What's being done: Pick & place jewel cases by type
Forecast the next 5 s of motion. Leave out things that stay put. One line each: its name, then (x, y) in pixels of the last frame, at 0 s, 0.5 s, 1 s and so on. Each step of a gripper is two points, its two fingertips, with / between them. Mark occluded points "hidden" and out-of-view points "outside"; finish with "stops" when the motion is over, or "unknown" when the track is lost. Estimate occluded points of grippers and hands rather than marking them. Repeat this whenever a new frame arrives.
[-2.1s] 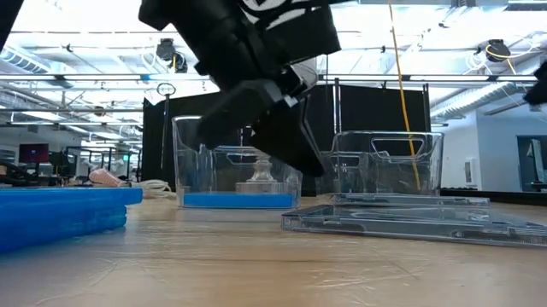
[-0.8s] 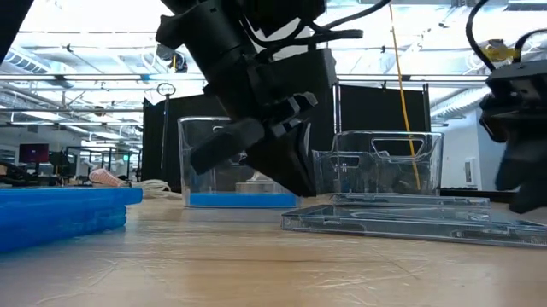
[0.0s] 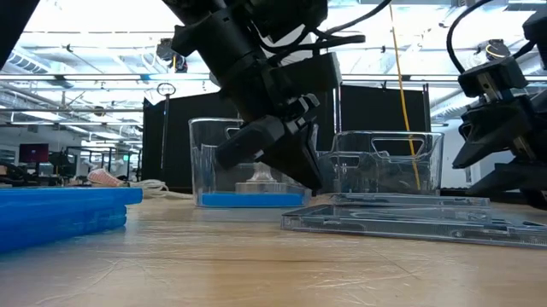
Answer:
clear jewel case: (409, 201) (409, 201) (409, 201) (406, 201) (403, 201) (397, 197) (392, 187) (389, 172) (387, 122) (382, 42) (375, 74)
clear plastic bin: (253, 164) (253, 164) (253, 164) (258, 164) (263, 164) (263, 164) (254, 163) (244, 163) (237, 162) stops
blue disc case: (252, 200) (252, 200) (252, 200) (257, 200) (262, 200) (262, 200) (252, 200) (242, 201) (236, 201) stops
left gripper: (315, 189)/(320, 188) (316, 190)/(321, 188) (317, 190)/(323, 188) (327, 191)/(333, 189) (337, 193)/(343, 190) (341, 194)/(348, 192) (346, 192)/(353, 189) (346, 171)/(354, 166) (328, 93)/(339, 89) outside outside
right gripper: (454, 166)/(468, 193) (473, 168)/(485, 196) (473, 175)/(490, 201) (461, 182)/(481, 204) (449, 188)/(472, 206) (441, 181)/(452, 205) (434, 177)/(441, 192) (430, 169)/(434, 177) (436, 129)/(442, 135) (435, 56)/(441, 61) (416, 72)/(421, 74)

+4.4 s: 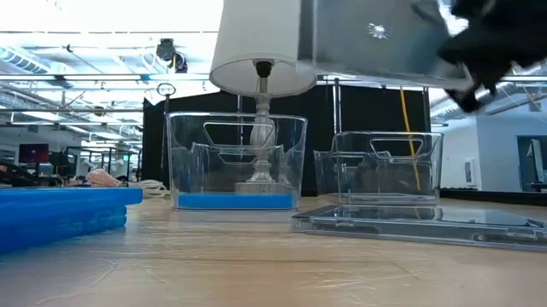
clear jewel case: (383, 36) (376, 68) (370, 100) (366, 132) (366, 153) (369, 165) (378, 187) (379, 192) stops
left gripper: outside outside outside (102, 110)/(123, 107) (103, 109)/(125, 106) (109, 105)/(130, 102) (126, 102)/(146, 99) (114, 38)/(133, 36) outside outside outside
right gripper: (438, 53)/(444, 59) (419, 69)/(425, 71) (400, 84)/(406, 84) (387, 104)/(393, 101) (386, 124)/(395, 121) (390, 130)/(405, 131) (398, 118)/(414, 123) outside outside outside outside

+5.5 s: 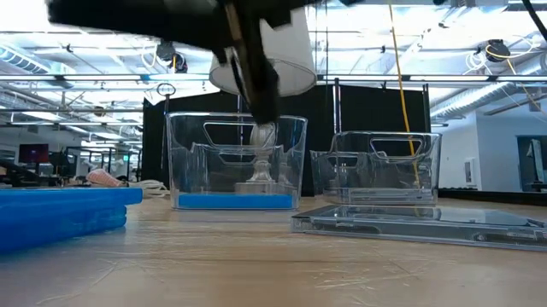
clear jewel case with dark tray: (426, 225) (426, 225) (426, 225) (426, 225) (431, 225) (432, 224) stops
blue disc case: (53, 201) (53, 201) (53, 201) (53, 201) (51, 201) (49, 201) (66, 205) (77, 207) stops
blue disc case: (50, 227) (50, 227) (50, 227) (50, 227) (50, 227) (50, 227) (60, 234) (67, 239) stops
right gripper: (34, 0)/(50, 12) (70, 63)/(97, 65) (65, 108)/(114, 141) (51, 142)/(117, 208) (36, 145)/(96, 212) (5, 136)/(72, 210) (71, 160)/(131, 219) (115, 179)/(172, 229) (112, 182)/(172, 235) (108, 183)/(173, 242) (105, 181)/(176, 250)

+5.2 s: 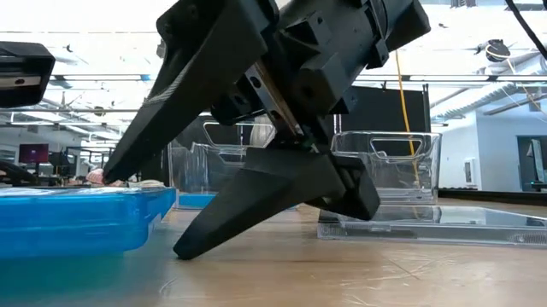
clear jewel case with dark tray: (434, 224) (424, 226) (415, 228) (407, 229) stops
blue disc case: (77, 207) (70, 206) (63, 205) (58, 205) (48, 206) (33, 207) (30, 207) (30, 205) (30, 205) (34, 189) (42, 161)
blue disc case: (67, 237) (61, 235) (54, 232) (50, 230) (45, 234) (40, 237) (38, 237) (38, 236) (38, 235) (43, 233) (53, 229)
right gripper: (104, 180)/(177, 253) (89, 170)/(159, 242) (74, 159)/(142, 231) (77, 157)/(141, 225) (43, 122)/(109, 234) (0, 83)/(18, 256) (0, 88)/(0, 278) (0, 86)/(0, 270) (0, 82)/(0, 266) (0, 82)/(1, 249) (0, 84)/(3, 219)

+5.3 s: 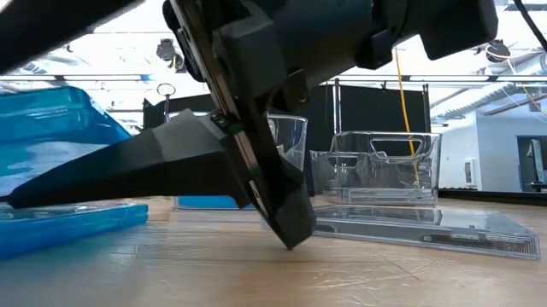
blue disc case: (47, 143) (40, 96) (33, 49) (96, 34) (205, 41) (238, 75) (268, 78) (268, 123) (268, 140) (270, 158) (268, 169)
clear plastic bin: (237, 162) (237, 162) (237, 162) (237, 162) (237, 162) (262, 164) (279, 166) stops
blue disc case: (236, 201) (236, 201) (236, 201) (236, 201) (236, 201) (259, 201) (276, 200) stops
right gripper: (0, 85)/(4, 200) (0, 55)/(2, 140) (0, 25)/(1, 80) (85, 20)/(87, 50) (227, 33)/(232, 42) (260, 58)/(267, 65) (292, 59)/(301, 64) (295, 98)/(305, 100) (296, 113)/(307, 115) (297, 116)/(314, 123) (294, 95)/(312, 108)

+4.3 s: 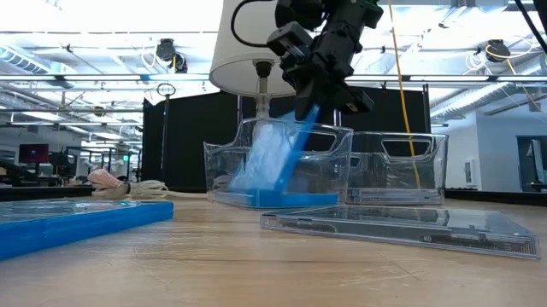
blue disc case: (273, 155) (267, 161) (272, 181) (275, 190) (275, 190) (275, 190) (275, 190) (273, 190) (270, 189) (259, 185) (248, 182)
clear plastic bin: (279, 166) (279, 166) (279, 166) (279, 166) (279, 166) (279, 166) (278, 166) (275, 166) (271, 165) (260, 160) (250, 157)
blue disc case: (276, 200) (276, 200) (276, 200) (276, 200) (276, 200) (276, 200) (275, 200) (273, 200) (270, 199) (258, 196) (247, 194)
left gripper: outside outside outside outside outside (289, 62)/(299, 59) (328, 112)/(342, 109) (305, 144)/(313, 140) (282, 172)/(285, 167) (256, 168)/(259, 165) (234, 165)/(237, 163)
right gripper: (298, 119)/(312, 122) (295, 113)/(316, 124) (293, 67)/(306, 81) (304, 21)/(311, 35) (344, 0)/(350, 18) (404, 0)/(409, 24) (444, 3)/(449, 26) (463, 12)/(471, 48) (478, 21)/(488, 68) (465, 23)/(478, 63) (454, 25)/(470, 56)

